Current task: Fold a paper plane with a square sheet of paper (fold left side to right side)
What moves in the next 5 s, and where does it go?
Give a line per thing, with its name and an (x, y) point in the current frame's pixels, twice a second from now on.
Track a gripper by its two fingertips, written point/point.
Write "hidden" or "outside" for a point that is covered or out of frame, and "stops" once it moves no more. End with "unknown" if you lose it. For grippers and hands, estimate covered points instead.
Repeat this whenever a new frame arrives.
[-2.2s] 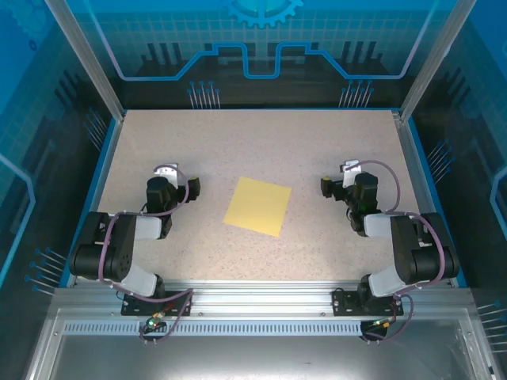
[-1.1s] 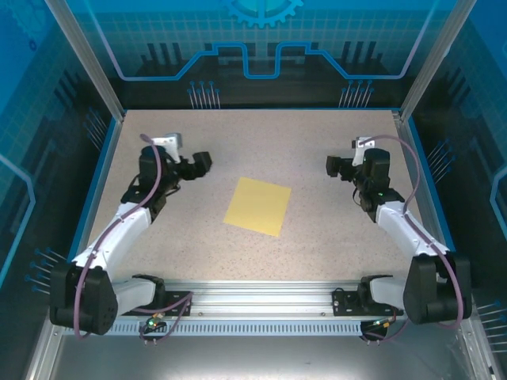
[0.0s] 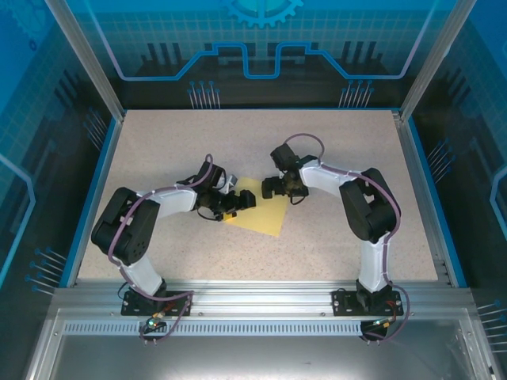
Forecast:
yellow paper sheet: (257, 206) (256, 205) (262, 191) (268, 176) (271, 170) (269, 175) (270, 193) (264, 203) (268, 203) (271, 202) (272, 201)
robot's left gripper: (236, 215)/(255, 207) (237, 215)/(256, 207) (226, 196)/(246, 188) (219, 173)/(235, 172) (229, 165)/(240, 173) (247, 172)/(247, 173) (249, 195)/(249, 195) (245, 198)/(247, 197) (248, 198)/(257, 195) (260, 194)/(269, 190) (264, 193)/(268, 191)
robot's right gripper: (268, 195)/(293, 193) (262, 201)/(279, 199) (262, 203)/(267, 203) (276, 178)/(278, 177) (278, 176)/(278, 172) (278, 173)/(279, 167) (291, 174)/(309, 173) (279, 199)/(285, 201) (275, 202)/(282, 204) (275, 199)/(281, 202) (277, 181)/(282, 185)

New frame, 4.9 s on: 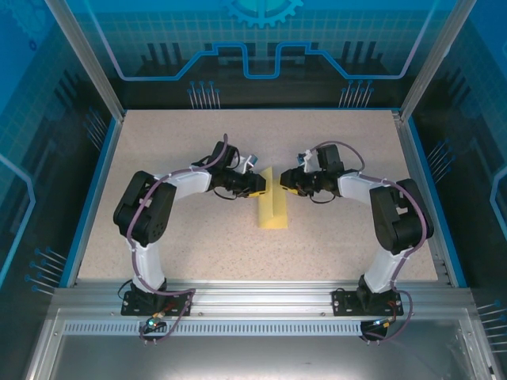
robot's left gripper: (264, 192)/(268, 190) (264, 194)/(267, 192) (256, 193)/(264, 190) (252, 207)/(263, 203) (260, 206)/(269, 203) (260, 207)/(269, 204) (260, 207)/(269, 204) (260, 207)/(269, 204) (260, 207)/(269, 205) (257, 193)/(268, 190) (267, 205)/(275, 203)
robot's right gripper: (278, 183)/(283, 187) (270, 185)/(274, 189) (277, 190)/(277, 190) (283, 195)/(283, 195) (283, 197)/(286, 198) (292, 193)/(300, 196) (294, 198)/(301, 201) (286, 197)/(289, 198) (280, 202)/(282, 203) stops

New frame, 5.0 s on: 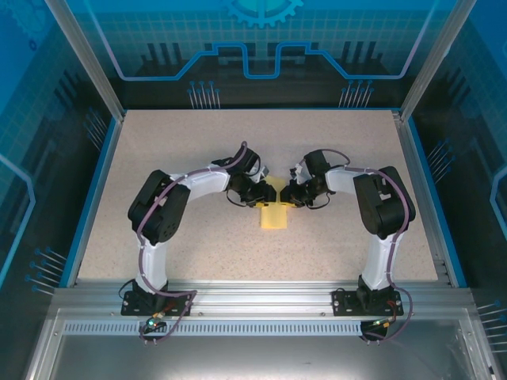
robot's left gripper: (267, 205)/(275, 203) (262, 209)/(270, 207) (256, 208)/(264, 206) (268, 199)/(276, 197) (264, 198)/(272, 195) (257, 185)/(264, 183) (267, 187)/(274, 185) (261, 184)/(268, 182) (251, 183)/(259, 180) (267, 202)/(275, 199) (267, 202)/(275, 199)
robot's right gripper: (280, 202)/(282, 203) (280, 203)/(283, 204) (280, 203)/(282, 204) (279, 203)/(282, 204) (280, 203)/(283, 204) (280, 203)/(283, 204) (279, 203)/(283, 204) (279, 203)/(283, 204) (279, 203)/(282, 204) (279, 203)/(282, 204) (278, 193)/(279, 193)

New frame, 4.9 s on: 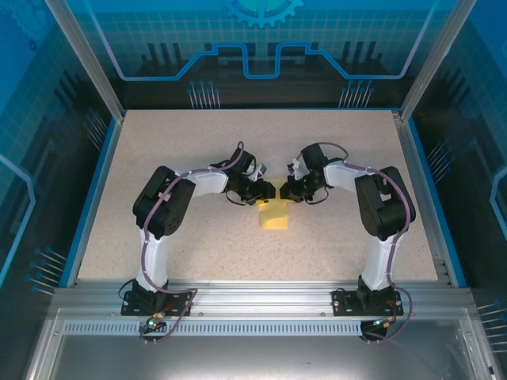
robot's left gripper: (267, 202)/(275, 199) (267, 202)/(275, 199) (268, 209)/(277, 206) (270, 216)/(278, 215) (268, 233)/(277, 233) (272, 214)/(282, 214) (271, 217)/(280, 216) (271, 217)/(280, 216) (272, 207)/(281, 206) (266, 196)/(276, 193) (259, 179)/(269, 175)
robot's right gripper: (280, 199)/(281, 199) (274, 189)/(275, 189) (274, 190)/(276, 190) (274, 190)/(276, 191) (274, 190)/(276, 191) (274, 190)/(276, 190) (276, 177)/(282, 179) (287, 222)/(288, 222) stops

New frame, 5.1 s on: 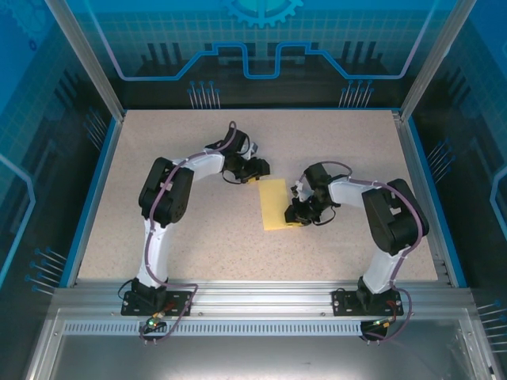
robot's left gripper: (258, 178)/(268, 175) (259, 190)/(270, 187) (266, 208)/(276, 206) (266, 209)/(274, 207) (266, 209)/(274, 207) (266, 209)/(274, 207) (265, 209)/(274, 207) (260, 203)/(271, 203) (275, 219)/(289, 228) (280, 217)/(295, 229) (277, 216)/(284, 223)
robot's right gripper: (285, 223)/(288, 223) (291, 204)/(304, 207) (289, 207)/(310, 212) (289, 212)/(302, 217) (285, 213)/(295, 217) (283, 214)/(291, 218) (280, 212)/(288, 215) (277, 203)/(285, 207) stops

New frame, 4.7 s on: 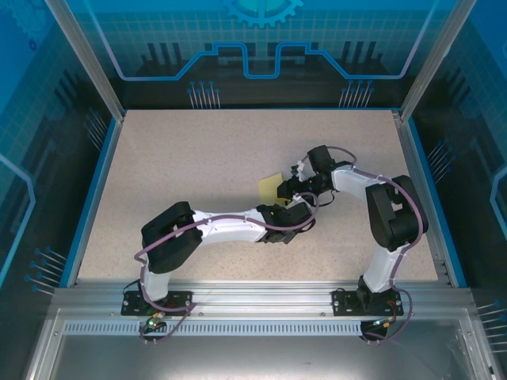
robot's left gripper: (277, 215)/(290, 226) (279, 218)/(283, 222) (281, 221)/(282, 222) (272, 216)/(273, 216) (268, 213)/(269, 213) (264, 210)/(266, 211) (262, 209)/(264, 210) (259, 207)/(260, 207) (258, 208)/(260, 209) stops
robot's right gripper: (276, 199)/(283, 204) (275, 199)/(283, 204) (281, 185)/(292, 192) (295, 210)/(299, 213) (286, 220)/(289, 222) stops

